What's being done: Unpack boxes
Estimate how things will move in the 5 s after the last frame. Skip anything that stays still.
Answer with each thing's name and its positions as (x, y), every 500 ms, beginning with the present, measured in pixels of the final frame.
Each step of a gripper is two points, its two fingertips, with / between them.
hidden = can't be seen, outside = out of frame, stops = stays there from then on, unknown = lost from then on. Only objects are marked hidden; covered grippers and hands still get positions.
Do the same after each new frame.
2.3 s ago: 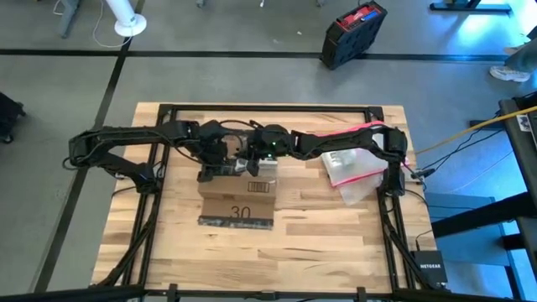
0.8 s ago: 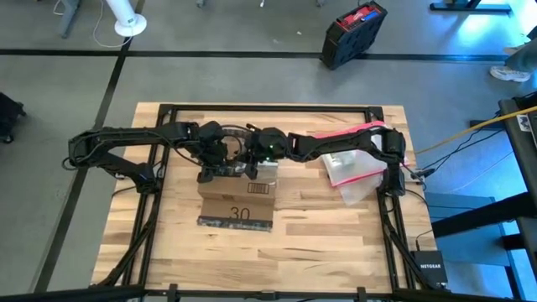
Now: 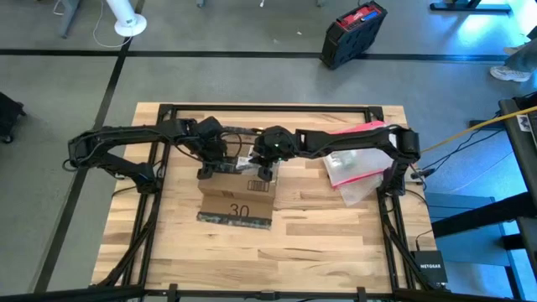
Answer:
brown cardboard box: (239, 176) (240, 175) (240, 174) (241, 172) (242, 170) (242, 170) (259, 173) (261, 173) stops
robot's left gripper: (219, 162)/(218, 172) (219, 161)/(218, 170) (221, 160)/(220, 169) (220, 157)/(220, 166) (207, 143)/(209, 152) (196, 153)/(200, 160) (205, 182)/(207, 187) (227, 140)/(230, 147) stops
robot's right gripper: (250, 160)/(251, 157) (264, 162)/(264, 158) (274, 159)/(275, 155) (281, 155)/(282, 151) (274, 161)/(275, 157) (266, 174)/(266, 171) (279, 180)/(279, 176) (282, 179)/(283, 176) (283, 188)/(283, 184) (290, 195)/(290, 191) (297, 196)/(297, 192)

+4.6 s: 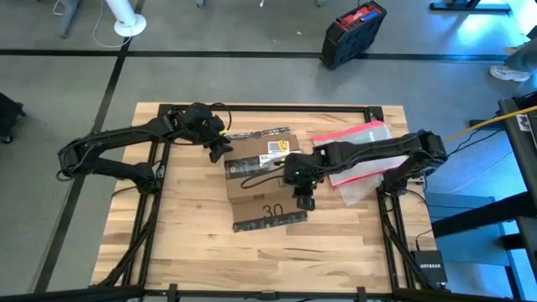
brown cardboard box: (263, 175) (263, 175) (263, 175) (263, 174) (263, 174) (258, 174) (254, 174) (251, 174) (251, 174) (251, 174) (247, 178)
robot's left gripper: (230, 142)/(232, 149) (230, 142)/(232, 149) (230, 142)/(232, 149) (230, 142)/(233, 148) (227, 144)/(229, 151) (225, 183)/(225, 188) (237, 198)/(235, 204) (225, 193)/(223, 198) (230, 156)/(230, 160) (226, 139)/(227, 145) (229, 151)/(228, 155)
robot's right gripper: (293, 196)/(293, 192) (297, 196)/(297, 192) (297, 192)/(297, 188) (297, 192)/(297, 188) (296, 191)/(296, 187) (296, 175)/(297, 171) (276, 154)/(277, 151) (274, 160)/(276, 157) (273, 185)/(274, 181) (268, 192)/(269, 188) (278, 194)/(279, 190)

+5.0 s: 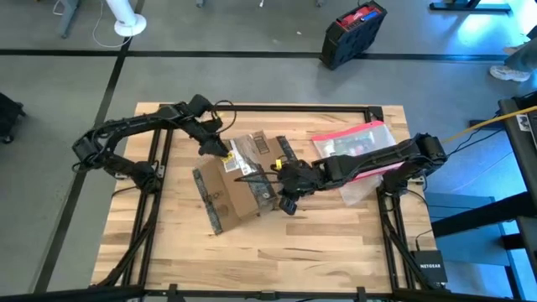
brown cardboard box: (247, 179) (238, 189) (244, 199) (245, 200) (243, 199) (238, 191) (235, 184) stops
robot's left gripper: (228, 153)/(227, 156) (214, 178)/(212, 181) (209, 197)/(208, 200) (210, 176)/(208, 183) (205, 180)/(203, 186) (199, 193)/(197, 198) (205, 195)/(203, 200) (212, 177)/(209, 185) (221, 162)/(219, 170) (221, 161)/(218, 169) (219, 166)/(216, 175)
robot's right gripper: (279, 193)/(281, 190) (285, 180)/(287, 176) (274, 156)/(276, 153) (275, 166)/(276, 162) (289, 196)/(291, 192) (280, 180)/(282, 176) (277, 160)/(279, 157) (283, 156)/(285, 153) (268, 148)/(270, 145) (248, 156)/(250, 153) (236, 156)/(238, 153)

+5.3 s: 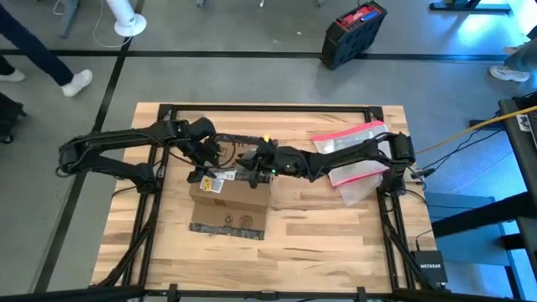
robot's left gripper: (219, 168)/(216, 177) (221, 167)/(218, 176) (221, 167)/(218, 176) (221, 166)/(218, 175) (216, 172)/(213, 181) (216, 172)/(213, 181) (215, 173)/(212, 181) (219, 159)/(217, 168) (210, 155)/(209, 164) (208, 147)/(208, 157) (215, 170)/(213, 180)
robot's right gripper: (236, 158)/(238, 155) (236, 161)/(238, 158) (234, 158)/(236, 155) (233, 161)/(235, 158) (238, 164)/(240, 161) (252, 167)/(253, 164) (273, 168)/(274, 164) (264, 161)/(266, 157) (260, 147)/(262, 144) stops

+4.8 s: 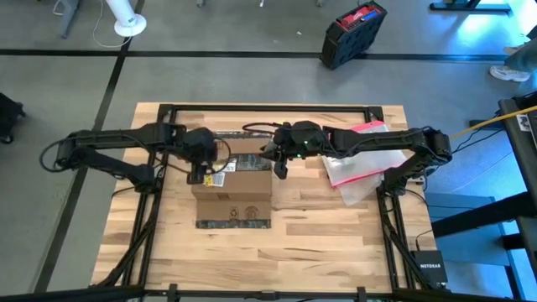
brown cardboard box: (233, 175) (233, 176) (232, 179) (228, 186) (237, 200) (238, 199) (236, 200) (236, 199) (236, 198) (237, 190) (237, 188)
robot's left gripper: (211, 156)/(211, 167) (219, 170)/(218, 180) (223, 170)/(223, 180) (226, 170)/(225, 179) (221, 193)/(219, 199) (223, 184)/(221, 190) (221, 186)/(219, 192) (222, 181)/(220, 188) (222, 181)/(220, 187) (222, 173)/(221, 179) (224, 163)/(223, 169)
robot's right gripper: (259, 154)/(260, 150) (259, 150)/(260, 146) (257, 155)/(258, 152) (255, 161)/(255, 158) (256, 159)/(257, 155) (255, 156)/(256, 153) (252, 153)/(252, 150) (256, 161)/(256, 157) (230, 167)/(230, 164) (231, 169)/(230, 166) (244, 161)/(244, 158)

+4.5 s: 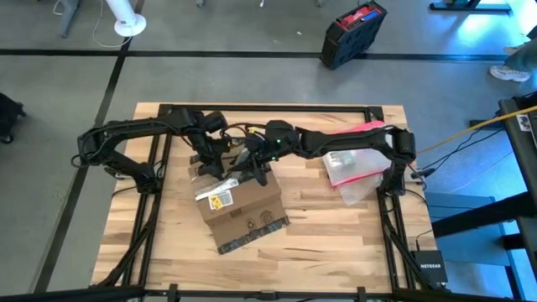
brown cardboard box: (237, 190) (237, 188) (237, 186) (237, 184) (237, 184) (237, 187) (237, 188) (238, 188) (239, 188) (247, 182) (254, 178)
robot's left gripper: (222, 173)/(221, 179) (224, 163)/(223, 169) (224, 161)/(224, 166) (223, 160)/(223, 166) (223, 161)/(223, 167) (224, 165)/(224, 171) (224, 164)/(224, 170) (224, 164)/(224, 170) (223, 163)/(223, 170) (220, 167)/(219, 174) (225, 165)/(224, 173)
robot's right gripper: (231, 169)/(230, 166) (244, 161)/(244, 158) (240, 158)/(240, 155) (232, 158)/(231, 154) (231, 157)/(231, 154) (234, 159)/(233, 156) (233, 161)/(233, 158) (234, 162)/(233, 158) (235, 163)/(235, 160) (243, 164)/(243, 161) (256, 152)/(255, 148)

